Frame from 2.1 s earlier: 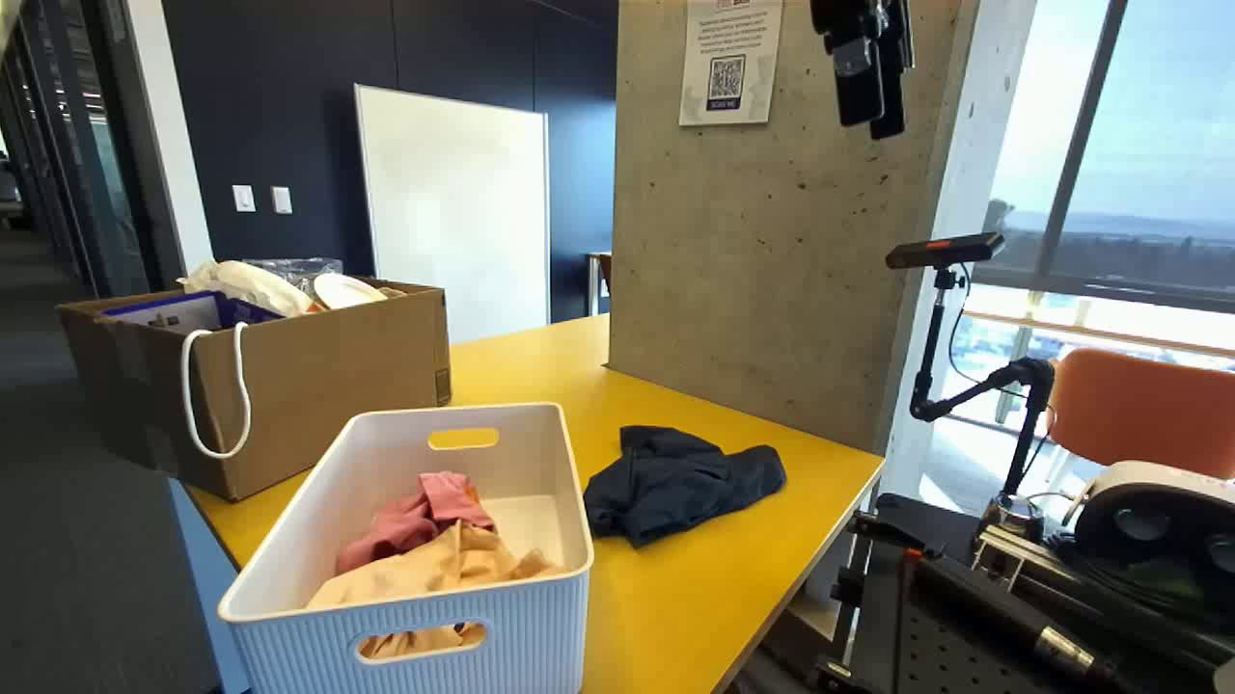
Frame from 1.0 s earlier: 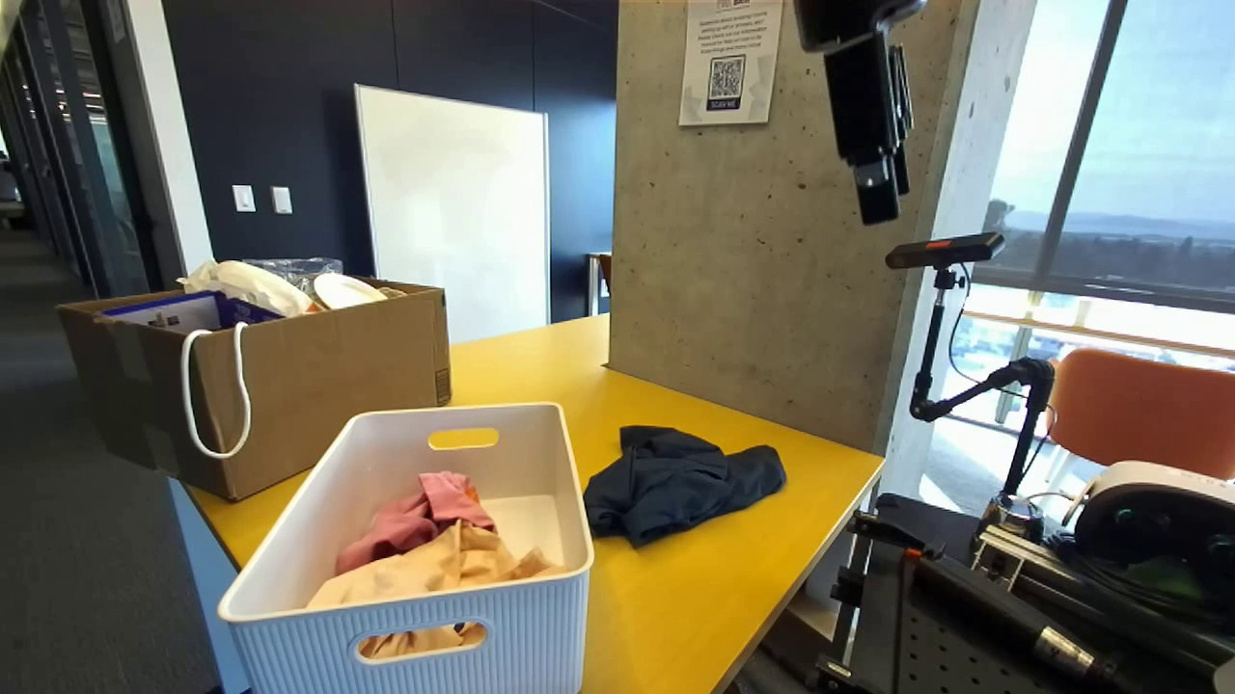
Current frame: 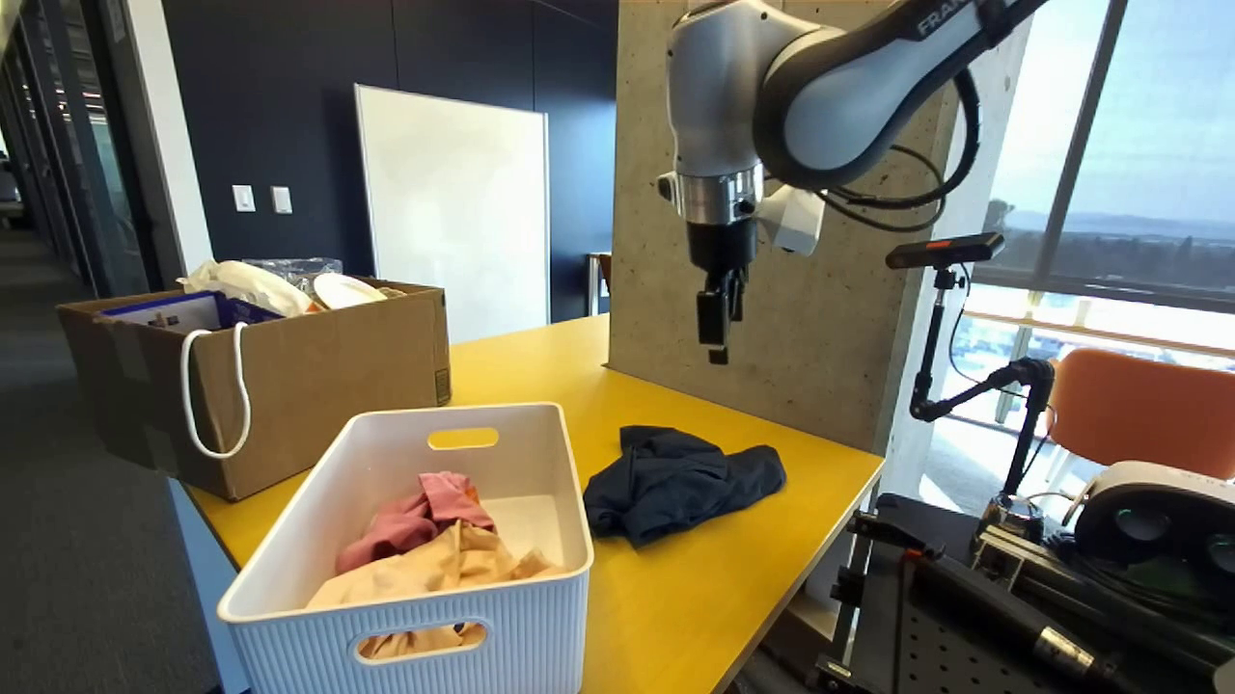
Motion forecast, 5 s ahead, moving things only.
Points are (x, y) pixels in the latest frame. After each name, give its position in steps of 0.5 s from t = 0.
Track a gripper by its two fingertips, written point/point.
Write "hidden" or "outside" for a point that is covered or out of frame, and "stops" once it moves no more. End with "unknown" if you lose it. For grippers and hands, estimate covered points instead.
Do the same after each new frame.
gripper: (733, 319)/(720, 359) (648, 334)/(639, 371) (650, 391)/(647, 429) (650, 390)/(647, 428) (653, 387)/(661, 421) (654, 419)/(664, 454) (681, 429)/(693, 464) (655, 444)/(667, 481) (654, 452)/(666, 490) (660, 438)/(670, 475) (635, 433)/(642, 472)

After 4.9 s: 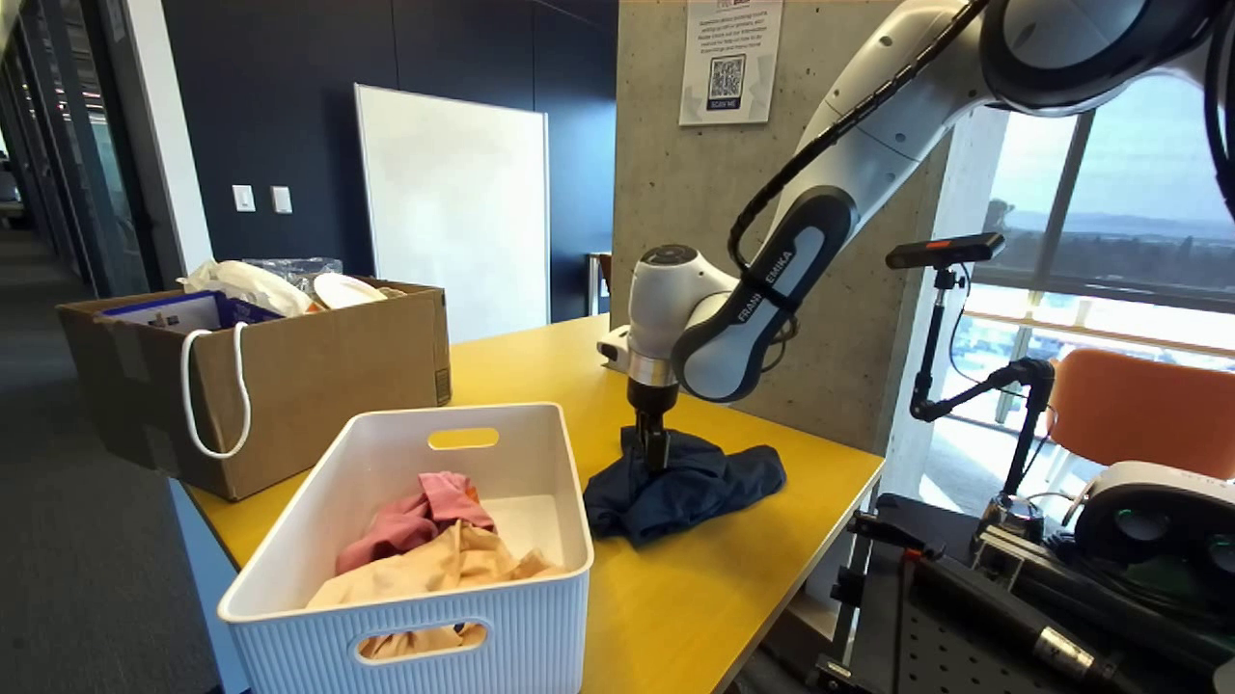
dark navy garment: (675, 482) (675, 482) (675, 482) (675, 482) (675, 480) (675, 463) (674, 446) (669, 447) stops
gripper: (641, 433)/(649, 472) (634, 440)/(641, 479) (641, 458)/(646, 484) (652, 472)/(652, 474) (668, 450)/(668, 451) (664, 383)/(664, 385) (649, 353)/(649, 355) (622, 342)/(622, 345) (646, 330)/(642, 353) (654, 332)/(652, 363) (692, 384)/(687, 409)

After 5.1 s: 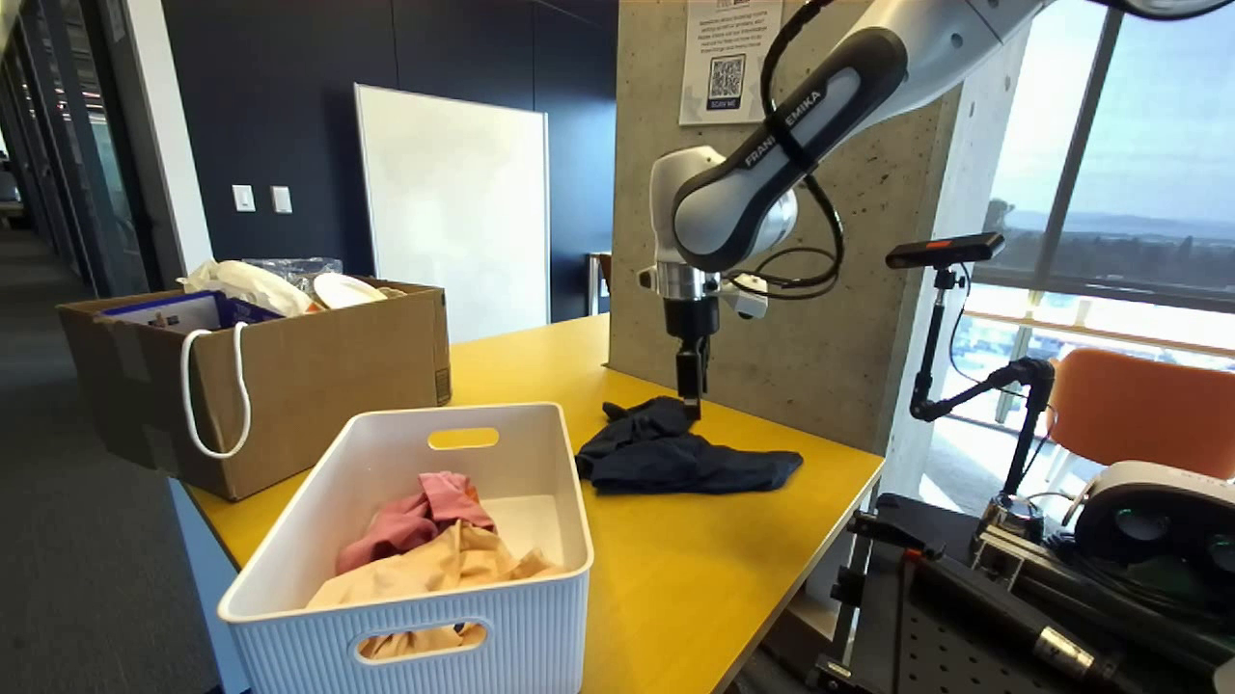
gripper: (700, 393)/(694, 418) (739, 434)/(721, 457) (743, 451)/(716, 471) (729, 452)/(698, 471) (713, 454)/(680, 472) (699, 455)/(668, 469) (690, 460)/(660, 474) (691, 481)/(680, 485) (696, 472)/(695, 472) (680, 428)/(679, 429) (662, 430)/(661, 429)

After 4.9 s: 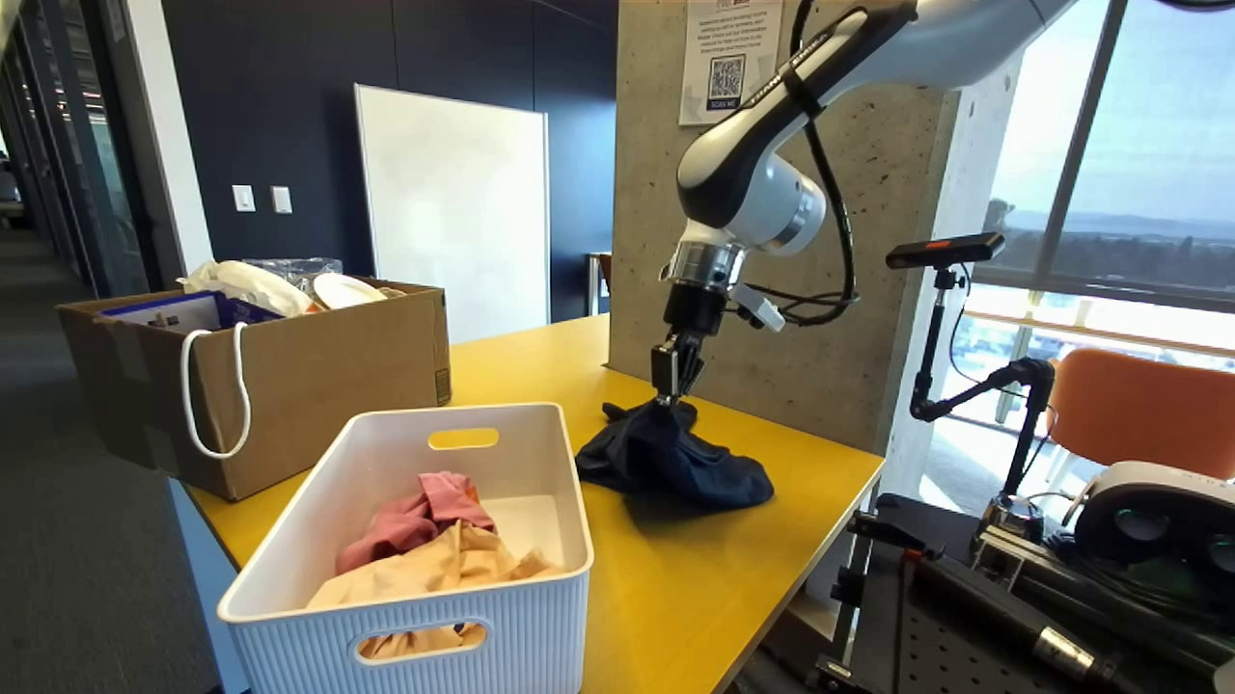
dark navy garment: (670, 459) (663, 477) (654, 488) stops
gripper: (663, 424)/(662, 424) (673, 455)/(669, 453) (719, 438)/(711, 432) (717, 437)/(709, 448) (708, 425)/(710, 446) (716, 427)/(729, 453) (697, 443)/(718, 473) (706, 464)/(732, 495) (707, 458)/(732, 489) (677, 454)/(705, 484) (682, 468)/(712, 496)

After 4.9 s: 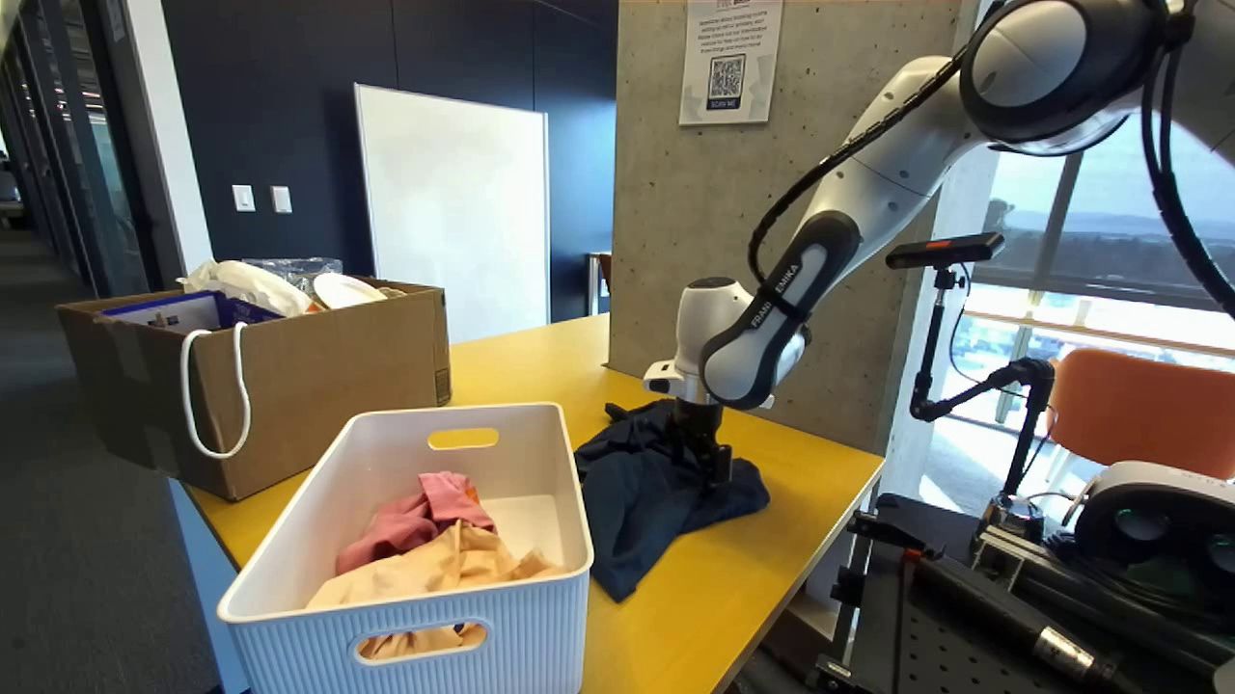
gripper: (678, 466)/(707, 494) (692, 470)/(721, 497) (698, 481)/(713, 495) (706, 486)/(708, 488) (721, 457)/(722, 459) (716, 456)/(717, 457) (712, 470)/(717, 477) (713, 475)/(721, 485) (710, 469)/(730, 495) (715, 480)/(727, 495) (725, 485)/(726, 485)

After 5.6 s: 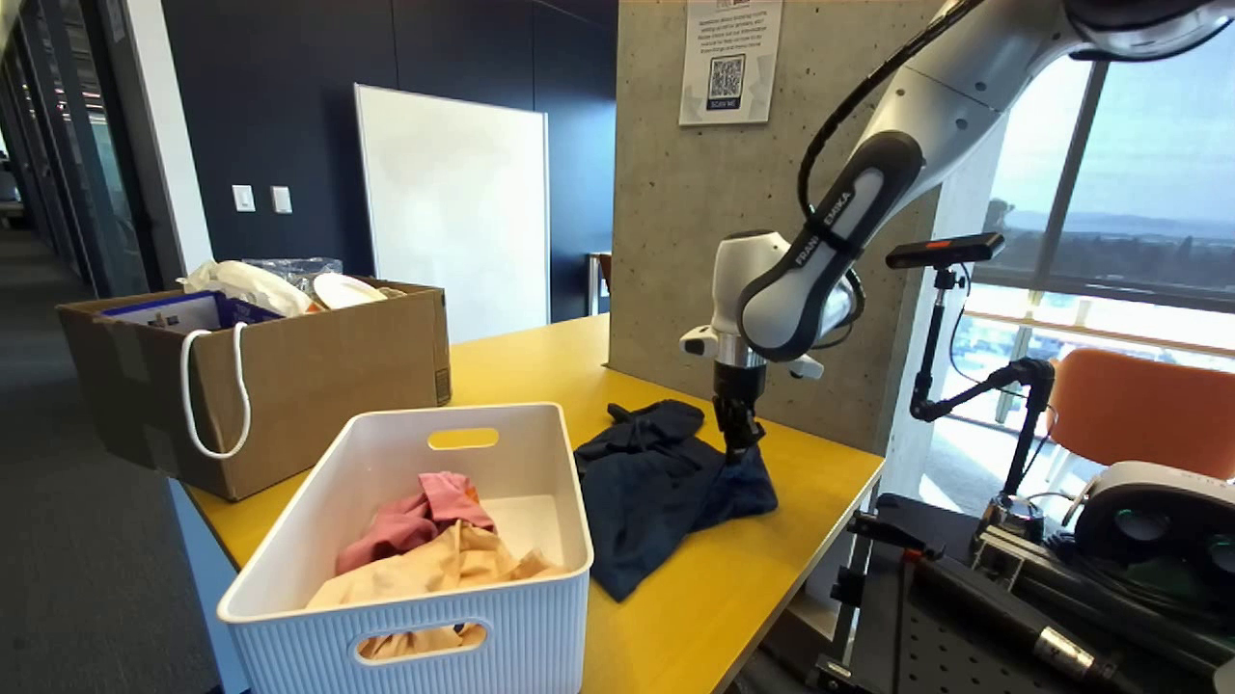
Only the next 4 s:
gripper: (733, 462)/(734, 463) (744, 483)/(745, 483) (764, 492)/(767, 493) (762, 472)/(777, 478) (740, 431)/(746, 445) (727, 433)/(721, 450) (718, 465)/(710, 490) (709, 491)/(699, 519) (715, 489)/(704, 520)

